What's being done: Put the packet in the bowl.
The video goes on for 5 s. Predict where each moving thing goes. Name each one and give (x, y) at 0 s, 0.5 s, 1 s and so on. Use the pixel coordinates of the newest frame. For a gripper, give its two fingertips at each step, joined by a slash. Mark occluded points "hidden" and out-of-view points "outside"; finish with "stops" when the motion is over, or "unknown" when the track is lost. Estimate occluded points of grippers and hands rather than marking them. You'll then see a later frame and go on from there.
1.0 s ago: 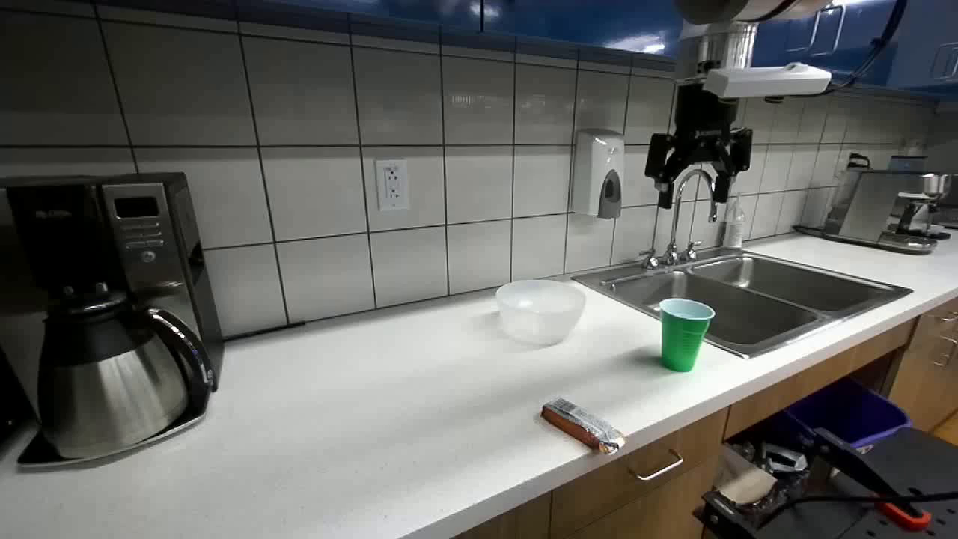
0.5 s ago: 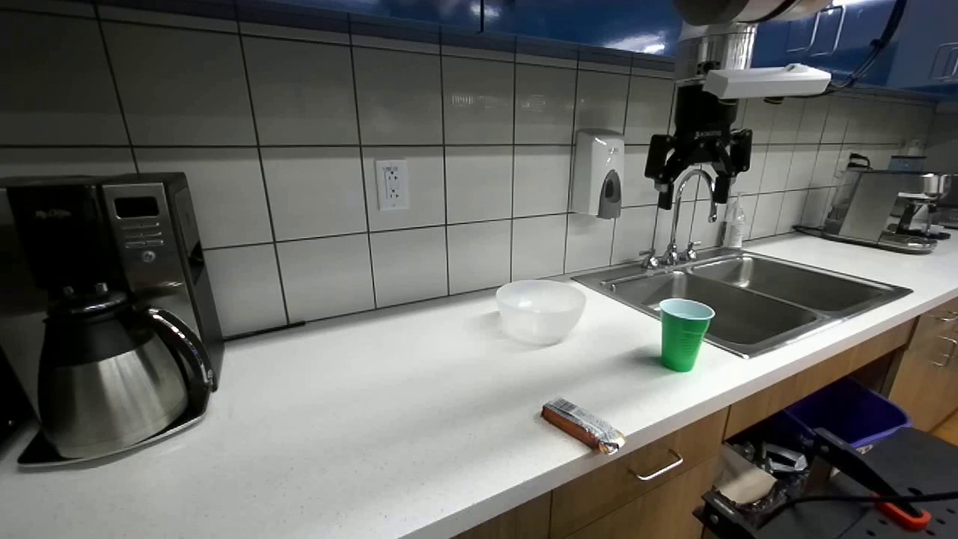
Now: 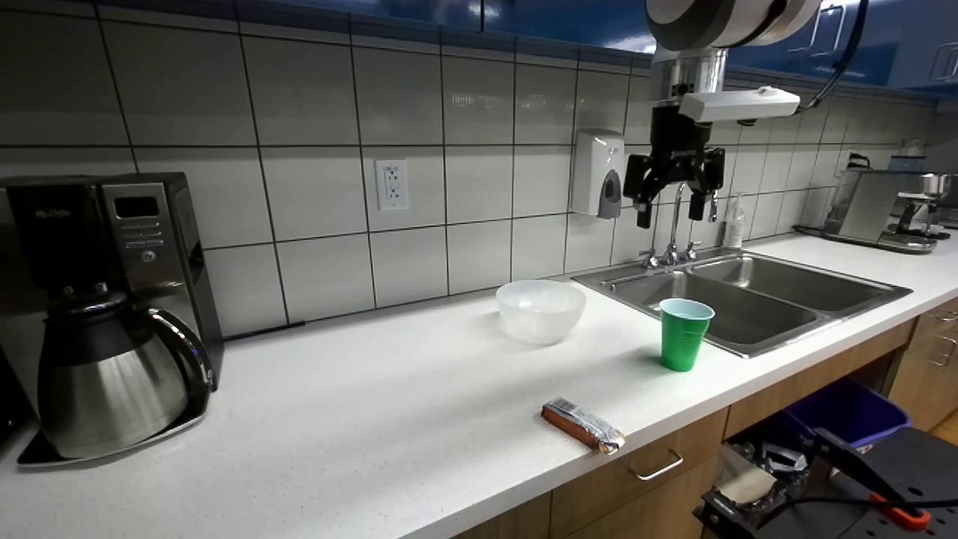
orange and silver snack packet: (582, 427) (582, 427) (582, 427) (582, 427) (582, 427) (582, 427) (582, 427) (582, 427) (582, 427) (580, 415) (577, 397)
gripper: (691, 220)/(646, 228) (658, 252)/(616, 265) (643, 290)/(603, 306) (639, 319)/(602, 339) (621, 351)/(589, 377) (601, 380)/(573, 409) (581, 393)/(555, 423) (581, 394)/(555, 424) (585, 403)/(558, 434) (593, 409)/(569, 436) (586, 418)/(574, 433)

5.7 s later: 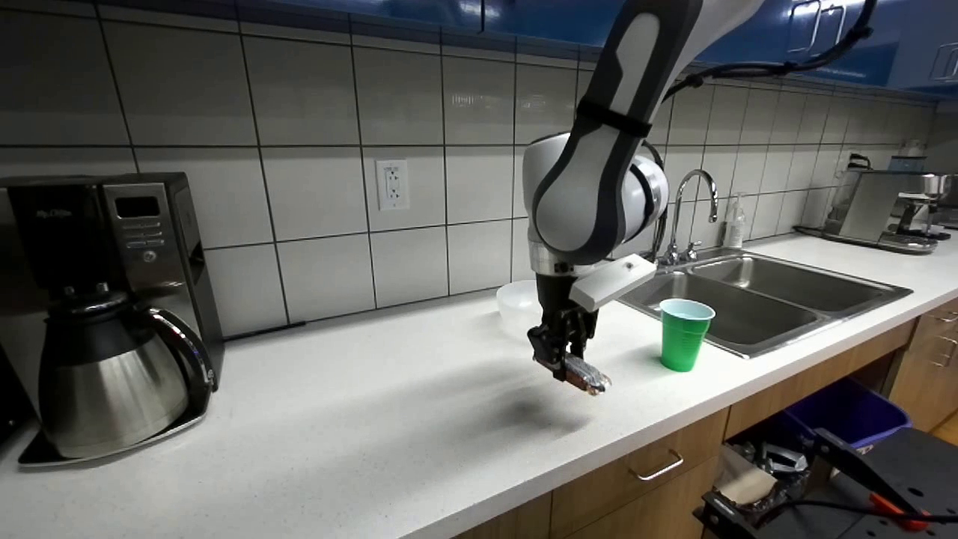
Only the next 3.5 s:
orange and silver snack packet: (573, 371) (573, 340) (573, 308) (569, 289) (556, 294) (544, 316) (542, 325) (542, 325)
gripper: (575, 368)/(560, 380) (585, 305)/(568, 314) (585, 284)/(568, 291) (576, 285)/(559, 292) (563, 292)/(548, 298) (563, 282)/(530, 294) (565, 291)/(527, 304) (589, 315)/(548, 332)

